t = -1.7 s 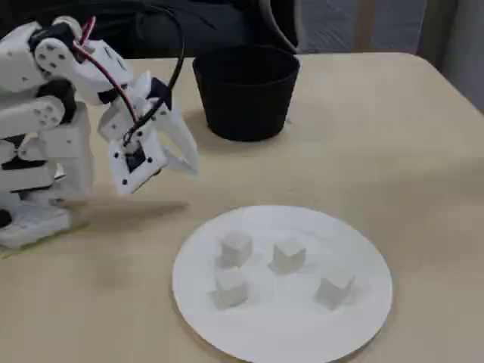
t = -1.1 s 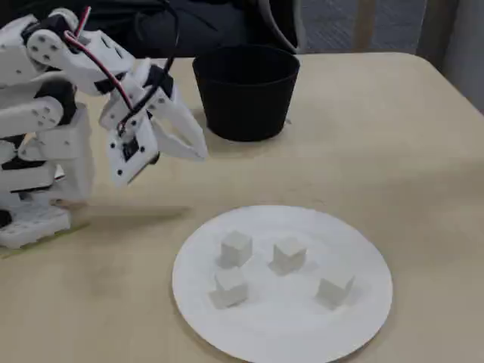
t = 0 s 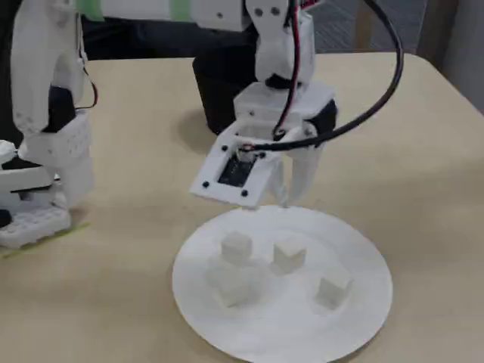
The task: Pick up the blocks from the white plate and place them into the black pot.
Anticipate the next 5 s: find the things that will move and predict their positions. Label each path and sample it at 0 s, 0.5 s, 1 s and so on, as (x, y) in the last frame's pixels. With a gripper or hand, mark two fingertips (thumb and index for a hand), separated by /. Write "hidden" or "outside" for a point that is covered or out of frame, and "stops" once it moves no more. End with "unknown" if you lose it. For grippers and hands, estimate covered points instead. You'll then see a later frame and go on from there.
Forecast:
gripper: (286, 207)/(288, 207) (289, 239)/(341, 256) (300, 266)/(354, 290) (311, 282)/(328, 289) (398, 189)/(421, 184) outside (239, 48)/(246, 41) (238, 59)/(260, 38) (283, 49)/(283, 49) (221, 199)/(221, 199) (209, 249)/(209, 249)

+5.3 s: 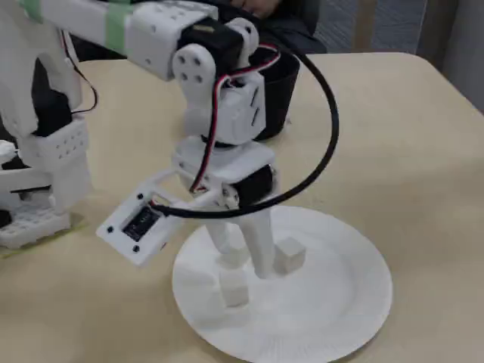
white cube: (234, 288) (234, 290) (243, 288) (294, 198) (323, 63) (254, 49) hidden hidden hidden hidden hidden
human hand on the right: (234, 5)/(245, 15) (215, 6)/(228, 14) (200, 8)/(213, 16) (177, 11)/(189, 20) (158, 11)/(168, 20) outside outside outside (223, 13)/(232, 22) outside outside
gripper: (221, 254)/(253, 277) (203, 267)/(238, 303) (221, 284)/(232, 297) (310, 249)/(329, 250) (308, 35)/(317, 21) (244, 53)/(248, 42) (257, 65)/(268, 38) (297, 120)/(297, 120) (231, 201)/(231, 201) (192, 216)/(245, 237) (190, 228)/(242, 253)

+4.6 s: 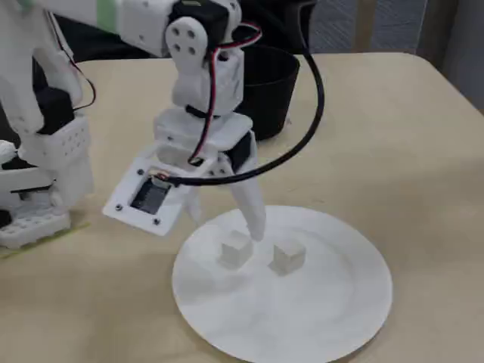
white cube: (237, 248) (234, 246) (232, 244) (238, 225) (279, 135) (321, 45) (269, 27) hidden hidden hidden hidden
human hand on the right: outside outside outside (213, 8)/(225, 19) outside outside outside outside outside outside (203, 13)/(211, 21)
gripper: (193, 220)/(248, 242) (187, 227)/(236, 251) (190, 229)/(238, 252) (211, 245)/(227, 252) (292, 215)/(311, 214) (314, 59)/(328, 46) (265, 34)/(272, 20) (246, 47)/(252, 32) (253, 51)/(262, 32) (308, 105)/(308, 105) (285, 180)/(285, 180)

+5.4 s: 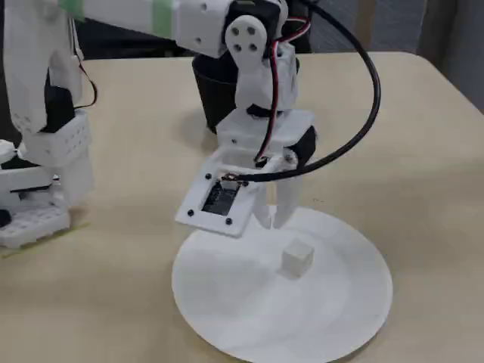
white cube: (297, 258) (297, 258) (298, 257) (300, 254) (336, 140) (317, 61) (256, 22) hidden hidden hidden hidden
human hand on the right: outside outside outside outside (157, 10)/(167, 20) outside outside outside outside outside (203, 35)/(218, 42)
gripper: (271, 225)/(273, 225) (261, 237)/(323, 255) (272, 254)/(318, 269) (282, 261)/(299, 267) (339, 179)/(359, 174) (323, 22)/(334, 8) (262, 29)/(268, 17) (257, 44)/(265, 28) (261, 46)/(275, 15) (282, 46)/(282, 46) (232, 89)/(232, 89)

